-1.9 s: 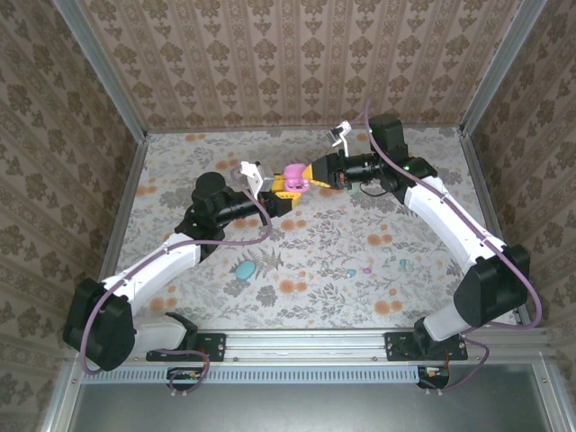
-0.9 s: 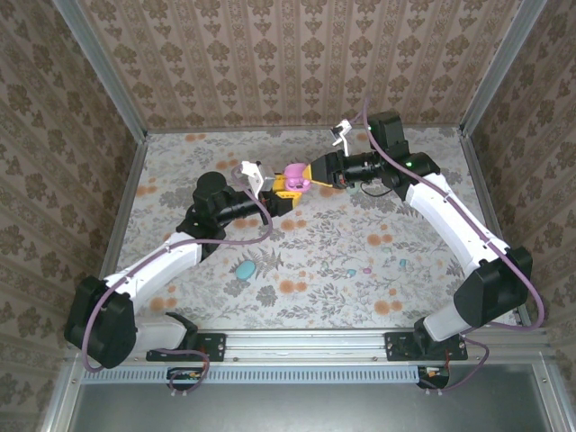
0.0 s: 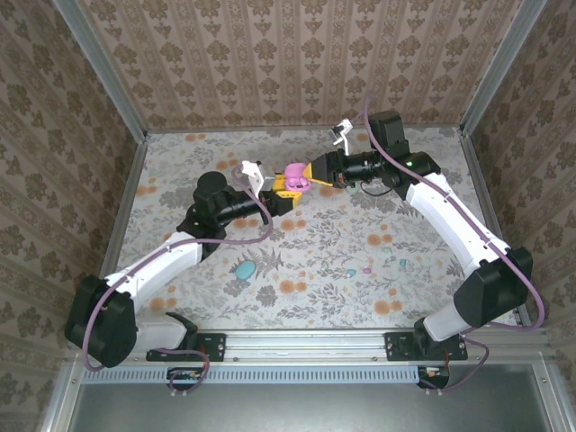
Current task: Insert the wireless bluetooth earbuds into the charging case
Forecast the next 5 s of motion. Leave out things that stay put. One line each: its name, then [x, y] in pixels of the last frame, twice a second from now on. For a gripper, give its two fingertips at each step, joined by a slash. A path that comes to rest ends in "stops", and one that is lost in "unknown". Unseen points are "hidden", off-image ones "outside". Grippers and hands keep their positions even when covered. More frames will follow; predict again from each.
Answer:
pink charging case: [298, 177] [296, 175] [290, 175] stops
pink earbud: [305, 181] [303, 180] [298, 180] stops
robot's left gripper: [296, 183]/[300, 193] [294, 181]/[299, 190] [288, 180]/[293, 190] stops
robot's right gripper: [304, 175]/[308, 177] [321, 169]/[327, 172] [357, 239]/[368, 241] [354, 257]/[365, 258] [356, 265]/[368, 266] [359, 266]/[371, 266] [362, 261]/[372, 261] [362, 259]/[372, 259] [358, 255]/[368, 255] [361, 255]/[372, 256] [362, 256]/[371, 257]

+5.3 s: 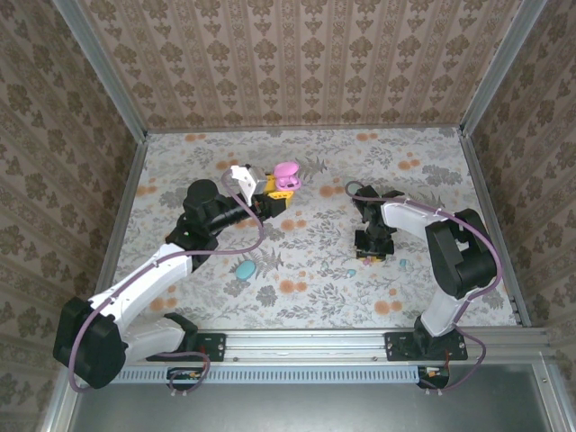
pink charging case: [287, 175] [287, 175] [287, 176] [288, 177] [294, 178] [299, 178] stops
pink earbud: [367, 262] [367, 262] [367, 262] [365, 262] hidden hidden hidden hidden hidden hidden [296, 183]
pink earbud: [294, 181] [294, 181] [294, 181] [296, 182] [300, 184] [306, 184] hidden hidden hidden hidden [307, 182]
robot's left gripper: [285, 183]/[291, 192] [285, 182]/[291, 192] [285, 182]/[291, 192] [286, 183]/[292, 192] [291, 186]/[297, 194] [296, 185]/[301, 194] stops
robot's right gripper: [363, 259]/[372, 260] [362, 259]/[371, 260] [362, 260]/[369, 260] [360, 255]/[366, 255] [338, 200]/[344, 201] [307, 173]/[311, 175] [293, 175]/[297, 176] [291, 177]/[295, 178] [291, 178]/[296, 179] [290, 176]/[299, 176] [291, 172]/[302, 172]

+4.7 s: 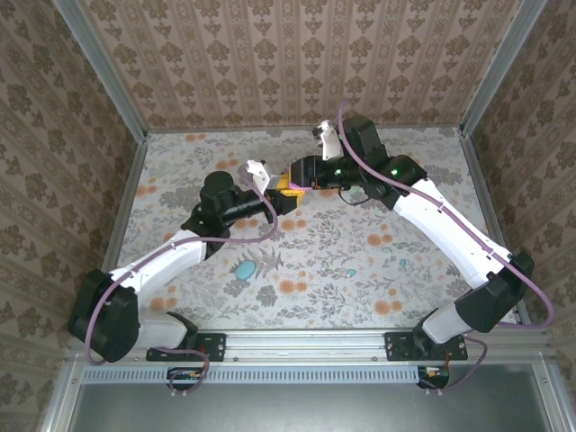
pink charging case: [300, 177] [301, 176] [308, 174] [309, 179] [311, 172] [311, 171] [313, 171] [314, 173] [312, 183] [311, 192] [310, 200]
robot's left gripper: [298, 183]/[303, 192] [298, 183]/[303, 192] [306, 180]/[310, 190] [305, 179]/[310, 189] [307, 172]/[312, 182] [309, 170]/[314, 180] [308, 168]/[315, 182] [272, 163]/[294, 182] [237, 163]/[266, 176] [238, 168]/[266, 180] [238, 168]/[266, 181]
robot's right gripper: [290, 174]/[300, 174] [308, 164]/[319, 164] [310, 153]/[322, 158] [310, 161]/[320, 167] [311, 160]/[317, 170] [310, 166]/[313, 176] [311, 168]/[312, 173] [317, 170]/[321, 175] [309, 191]/[314, 196] [308, 195]/[313, 199] [309, 198]/[319, 204]

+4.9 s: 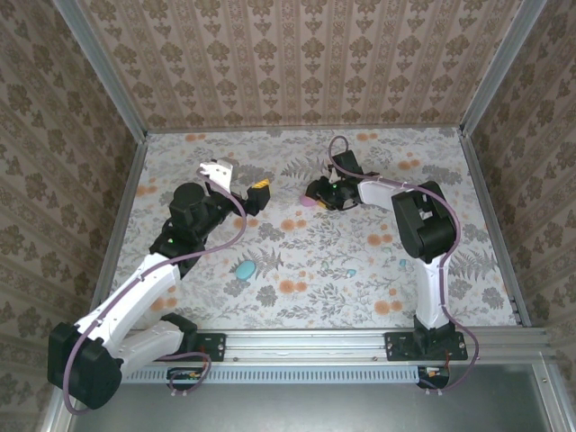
mint green charging case: hidden hidden [351, 185] hidden hidden hidden hidden [330, 179] [320, 178] stops
robot's left gripper: [238, 168]/[266, 181] [240, 169]/[268, 181] [244, 167]/[271, 180] [244, 166]/[272, 179] [244, 167]/[272, 179] [243, 170]/[272, 182] [255, 158]/[277, 164] [281, 155]/[298, 170] [285, 150]/[303, 164] [305, 167]/[319, 170] [315, 169]/[320, 170]
robot's right gripper: [307, 196]/[316, 202] [318, 198]/[333, 203] [350, 181]/[368, 180] [346, 187]/[364, 183] [343, 191]/[358, 186] [344, 192]/[354, 189] [336, 174]/[343, 167] [329, 191]/[330, 180] [315, 188]/[320, 175] [315, 183]/[320, 169] [314, 183]/[320, 169]

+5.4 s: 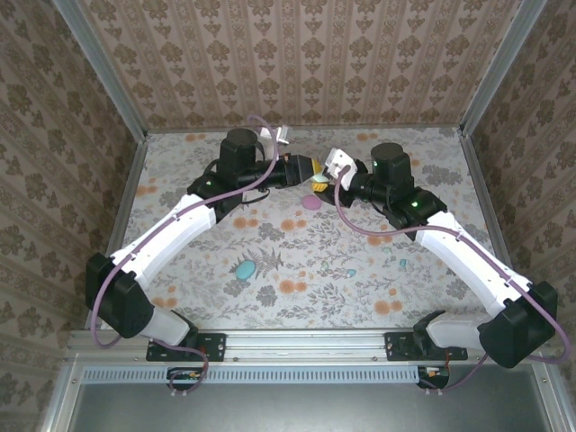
robot's left gripper: [315, 169]/[319, 168] [313, 167]/[315, 164] [313, 165]/[316, 161] [313, 165]/[315, 162] [296, 163]/[309, 161] [298, 175]/[309, 197] [305, 176]/[312, 194] [309, 178]/[314, 192] stops
robot's right gripper: [313, 184]/[321, 167] [323, 188]/[333, 168] [318, 181]/[326, 164] [319, 177]/[325, 164] [321, 172]/[325, 161] [320, 182]/[321, 172] [320, 187]/[321, 177] [320, 187]/[320, 177] [320, 187]/[321, 177] [320, 189]/[321, 174] [320, 187]/[322, 171]

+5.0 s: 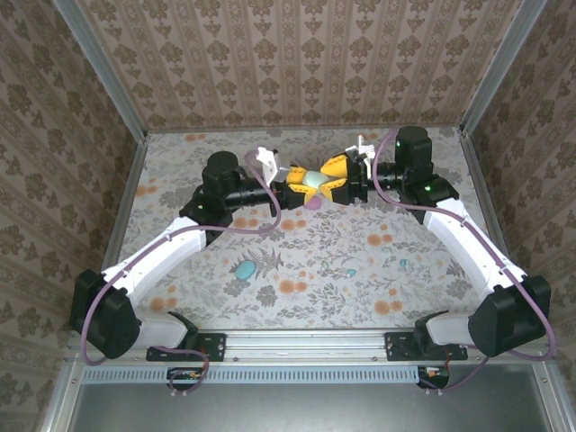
mint green charging case: [316, 181] [313, 175] [310, 169] [307, 163] stops
robot's left gripper: [312, 179]/[314, 190] [311, 185]/[314, 195] [304, 174]/[309, 183] [300, 163]/[306, 171] [301, 162]/[306, 171] [300, 161]/[306, 170] [299, 160]/[308, 174] [299, 159]/[309, 175] [299, 156]/[310, 173] stops
robot's right gripper: [320, 187]/[322, 171] [322, 173]/[328, 157] [324, 165]/[331, 152] [324, 154]/[332, 149] [305, 154]/[308, 163] stops

